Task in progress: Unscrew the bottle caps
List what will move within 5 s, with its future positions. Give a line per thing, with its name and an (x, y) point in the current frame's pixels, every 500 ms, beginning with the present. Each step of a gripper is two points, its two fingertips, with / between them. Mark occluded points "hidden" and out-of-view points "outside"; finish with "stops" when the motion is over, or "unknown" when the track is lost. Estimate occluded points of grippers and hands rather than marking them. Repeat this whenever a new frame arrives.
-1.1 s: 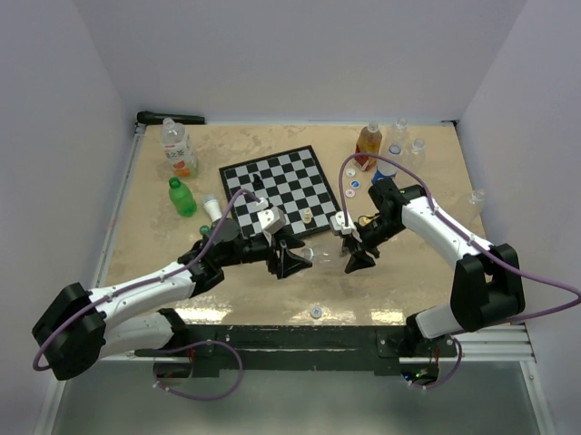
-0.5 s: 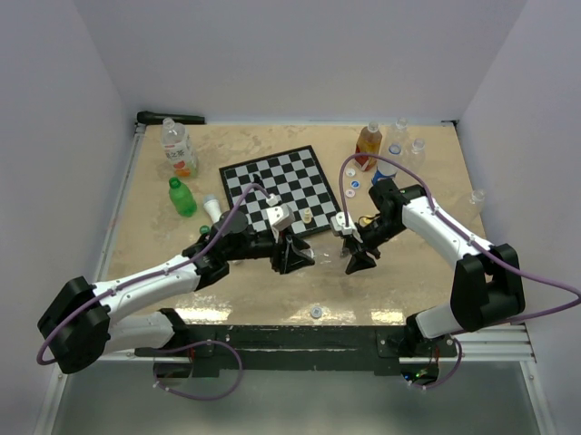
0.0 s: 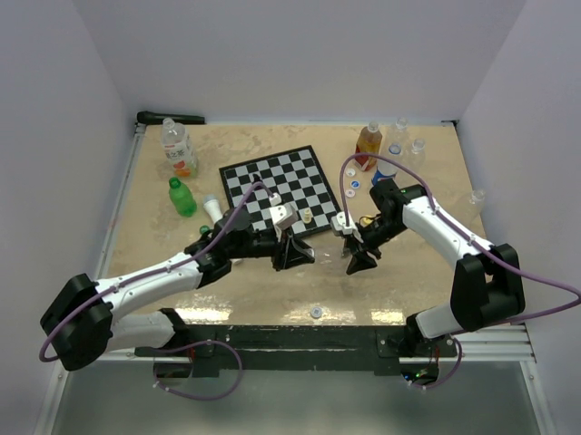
small clear plastic bottle: (326, 256) (311, 252) (261, 246) (211, 241) (196, 241) (197, 244) (196, 242) (194, 238) (192, 234) stops
robot's left gripper: (312, 252)/(314, 258) (289, 243)/(294, 250) (221, 228)/(231, 231) (194, 226)/(205, 227) (190, 229)/(201, 230) (192, 234)/(202, 234) (182, 225)/(193, 225) (180, 224)/(194, 223) (174, 222)/(194, 221) (174, 219)/(194, 218) (258, 228)/(275, 237)
robot's right gripper: (347, 272)/(342, 259) (351, 270)/(343, 239) (354, 261)/(350, 229) stops

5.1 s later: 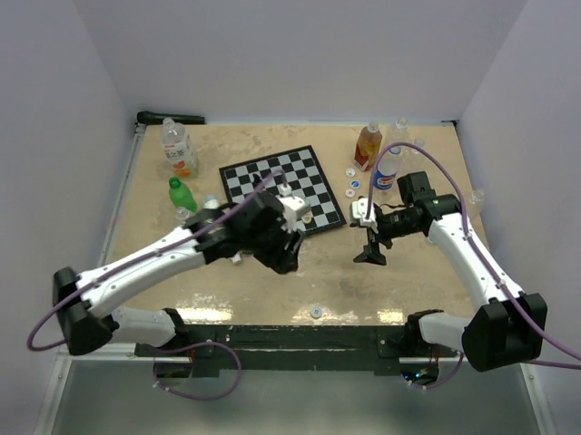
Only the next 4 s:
white bottle cap: (316, 312) (316, 312) (316, 312) (316, 312) (294, 304) (241, 285) (224, 271) stops
robot's left gripper: (281, 256)/(296, 267) (296, 285)/(315, 296) (310, 302)/(329, 313) (312, 307)/(324, 314) (306, 307)/(314, 311) (236, 282)/(245, 284) (217, 264)/(232, 268) (236, 253)/(258, 260) (223, 142)/(261, 153)
robot's right gripper: (354, 260)/(351, 227) (355, 254)/(355, 223) (356, 254)/(356, 222) (356, 254)/(357, 223) (357, 255)/(356, 223) (357, 255)/(356, 223) (357, 255)/(357, 223) (358, 254)/(359, 222) (386, 180)/(419, 153)

